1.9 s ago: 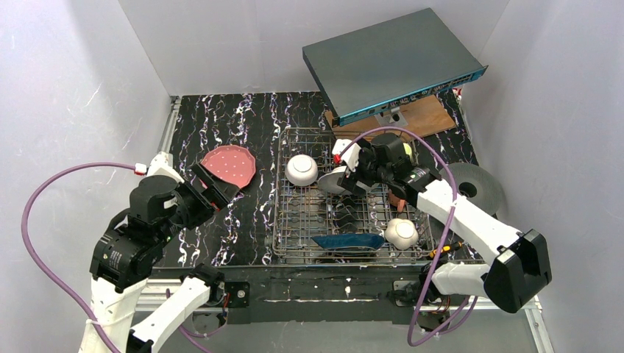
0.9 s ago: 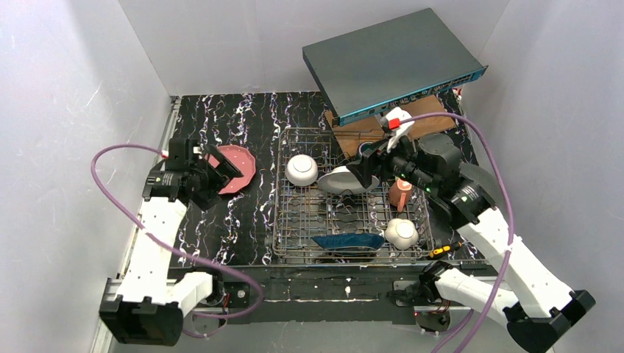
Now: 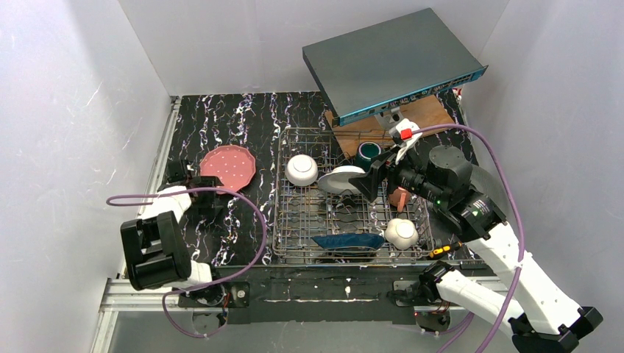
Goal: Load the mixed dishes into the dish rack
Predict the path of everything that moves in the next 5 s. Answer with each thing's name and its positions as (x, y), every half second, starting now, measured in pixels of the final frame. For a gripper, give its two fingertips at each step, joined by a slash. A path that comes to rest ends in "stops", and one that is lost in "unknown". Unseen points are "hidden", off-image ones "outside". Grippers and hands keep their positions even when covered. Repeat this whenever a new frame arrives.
pink polka-dot plate: (228, 169) (228, 169) (228, 169) (217, 171) (204, 163) (220, 129) (262, 132) (292, 159) (312, 164) (332, 168) (342, 175)
robot's left gripper: (221, 204)/(222, 186) (223, 196)/(222, 185) (221, 199)/(220, 190) (217, 190)/(217, 190) (207, 191)/(207, 190) (209, 155)/(209, 154) (249, 158)/(249, 158) (268, 181)/(268, 181) (270, 185)/(282, 183) (253, 175)/(274, 173) (234, 175)/(260, 168)
robot's right gripper: (350, 178)/(372, 159) (350, 180)/(371, 162) (349, 180)/(370, 162) (350, 181)/(371, 163) (345, 182)/(366, 166) (333, 178)/(351, 168) (304, 157)/(321, 153) (307, 154)/(313, 152) (321, 175)/(326, 172) (339, 157)/(345, 153) (349, 165)/(352, 157)

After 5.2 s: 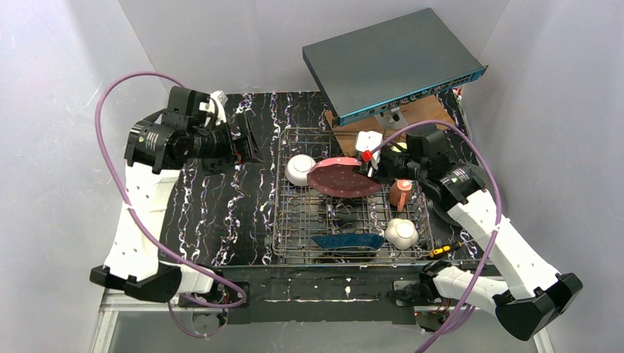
pink polka-dot plate: (344, 177) (346, 186) (347, 187) (348, 186) (350, 189) (354, 194) (353, 194) (348, 193) stops
robot's left gripper: (237, 167)/(264, 160) (251, 157)/(279, 151) (247, 151)/(274, 145) (247, 150)/(273, 144) (246, 151)/(273, 145) (247, 152)/(273, 146) (246, 154)/(273, 147) (246, 154)/(273, 147) (246, 155)/(272, 149) (239, 155)/(266, 148) (210, 167)/(237, 164)
robot's right gripper: (353, 169)/(356, 161) (353, 179)/(354, 171) (352, 178)/(354, 170) (352, 177)/(353, 169) (351, 179)/(352, 171) (356, 185)/(357, 178) (355, 186)/(356, 177) (349, 185)/(352, 165) (348, 188)/(352, 158) (351, 168)/(369, 140) (387, 132)/(420, 119)

